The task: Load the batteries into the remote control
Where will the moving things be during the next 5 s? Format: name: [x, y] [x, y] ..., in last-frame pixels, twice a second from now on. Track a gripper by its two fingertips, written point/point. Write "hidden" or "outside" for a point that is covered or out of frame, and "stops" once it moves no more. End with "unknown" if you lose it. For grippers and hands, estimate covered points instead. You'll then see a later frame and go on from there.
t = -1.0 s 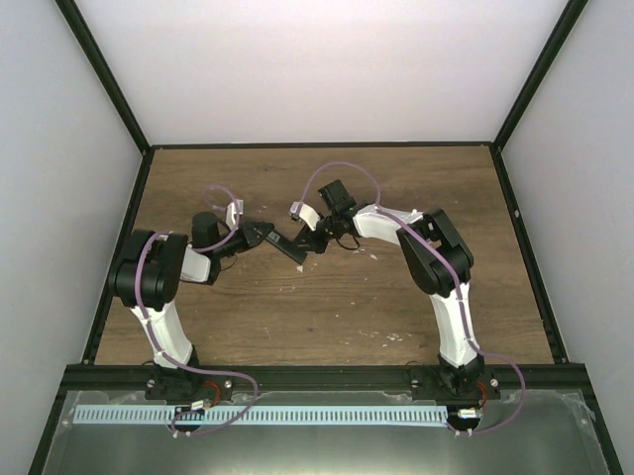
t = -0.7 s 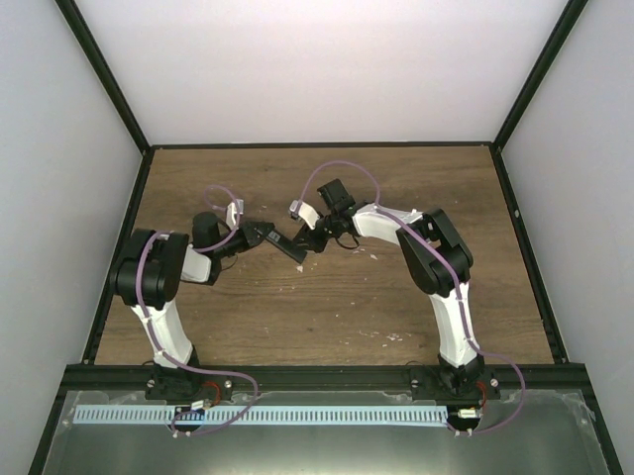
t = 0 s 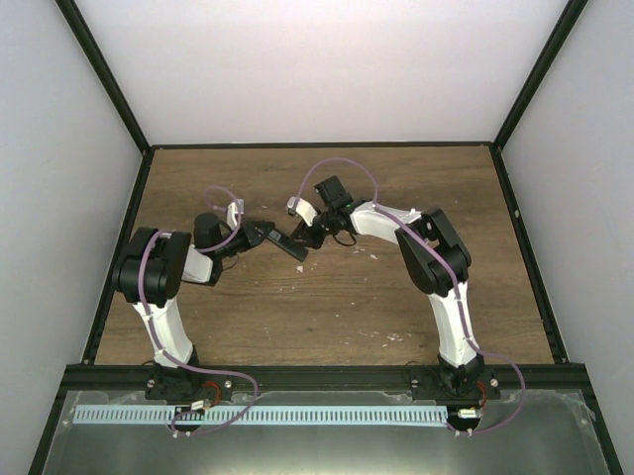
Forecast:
black remote control: [285, 243] [298, 242] [306, 245] [308, 251] [308, 254] [309, 257] [307, 258] [322, 251] [361, 237] [367, 237] [369, 238]
robot's left gripper: [274, 226]/[275, 225] [285, 232]/[286, 231] [301, 222]/[301, 222] [304, 226]/[304, 227] [305, 228]/[305, 229] [306, 231]/[305, 231] [306, 229]/[305, 232] [260, 215]/[264, 215] [240, 197]/[252, 198] [240, 202]/[253, 202] [239, 204]/[253, 203]
robot's right gripper: [289, 242]/[292, 238] [304, 214]/[309, 204] [318, 234]/[324, 222] [314, 251]/[319, 241] [308, 256]/[310, 251] [308, 257]/[309, 255] [307, 259]/[307, 258] [319, 259]/[321, 257] [362, 235]/[365, 233] [370, 237]/[372, 235] [362, 244]/[373, 233]

